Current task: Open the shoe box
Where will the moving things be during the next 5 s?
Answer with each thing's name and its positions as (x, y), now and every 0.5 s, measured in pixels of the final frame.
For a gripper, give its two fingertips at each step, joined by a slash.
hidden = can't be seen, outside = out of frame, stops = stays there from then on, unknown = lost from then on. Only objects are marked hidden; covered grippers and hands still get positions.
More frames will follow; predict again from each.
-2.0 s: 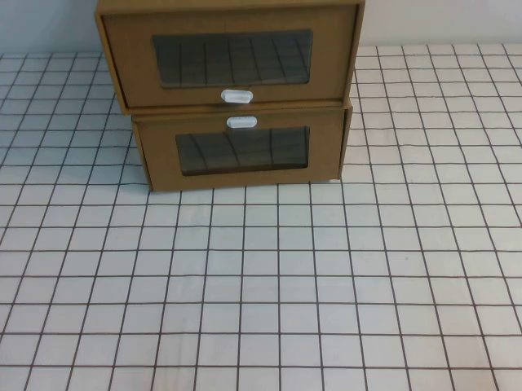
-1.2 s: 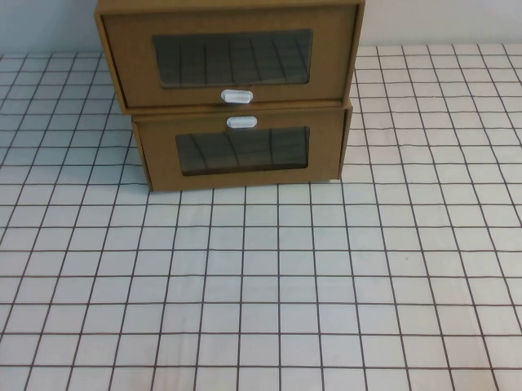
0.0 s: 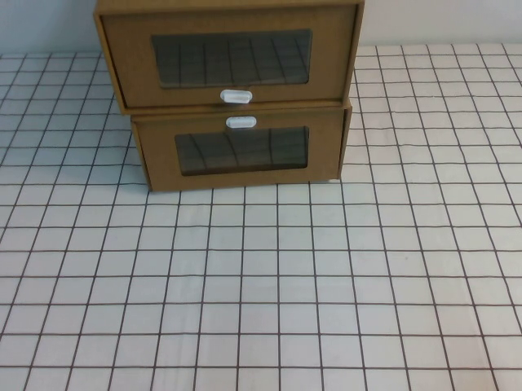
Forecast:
brown cardboard shoe box drawer: (233, 57) (233, 57) (233, 57) (233, 57) (233, 57) (233, 57) (233, 57) (234, 59) (234, 59) (235, 59) (237, 69)
left gripper: outside (8, 253)/(17, 270) (69, 114)/(71, 132) (97, 59)/(99, 79) outside outside outside outside outside outside (204, 0)/(209, 2)
right gripper: outside outside outside outside outside outside (509, 226)/(506, 244) (401, 172)/(405, 191) (322, 152)/(322, 170) (249, 133)/(244, 152) (247, 103)/(243, 132)

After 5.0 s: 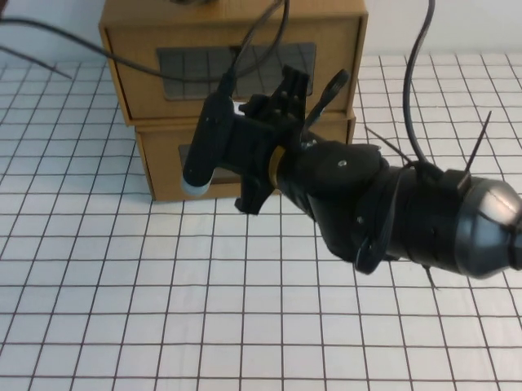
brown cardboard shoe box drawer: (237, 69) (237, 69) (237, 69) (237, 69) (237, 69) (237, 69) (237, 69) (233, 67) (234, 67) (243, 81) (249, 100)
left gripper: (204, 0)/(209, 2) (208, 0)/(214, 2) (209, 0)/(215, 2) (209, 0)/(216, 2) (210, 0)/(216, 2) (210, 0)/(217, 2) (210, 0)/(217, 2) (214, 0)/(219, 3) (220, 0)/(224, 5) (228, 0)/(232, 4) (231, 0)/(236, 3)
right gripper: (247, 103)/(243, 132) (243, 101)/(241, 124) (243, 100)/(241, 123) (243, 99)/(241, 121) (243, 99)/(241, 120) (244, 100)/(241, 119) (243, 100)/(241, 117) (237, 97)/(236, 110) (239, 99)/(237, 111) (250, 122)/(248, 135) (259, 165)/(257, 177)

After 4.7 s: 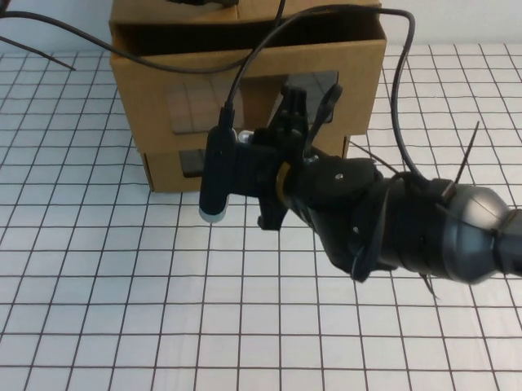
brown cardboard shoe box drawer: (246, 86) (251, 109) (254, 123) stops
left gripper: (231, 0)/(236, 3) (231, 0)/(236, 3) (231, 0)/(236, 3) outside outside (64, 0)/(66, 7) outside outside (38, 344)/(50, 350) stops
right gripper: (254, 132)/(253, 144) (263, 187)/(260, 200) (270, 231)/(266, 245) (314, 218)/(308, 240) outside outside outside outside outside outside outside

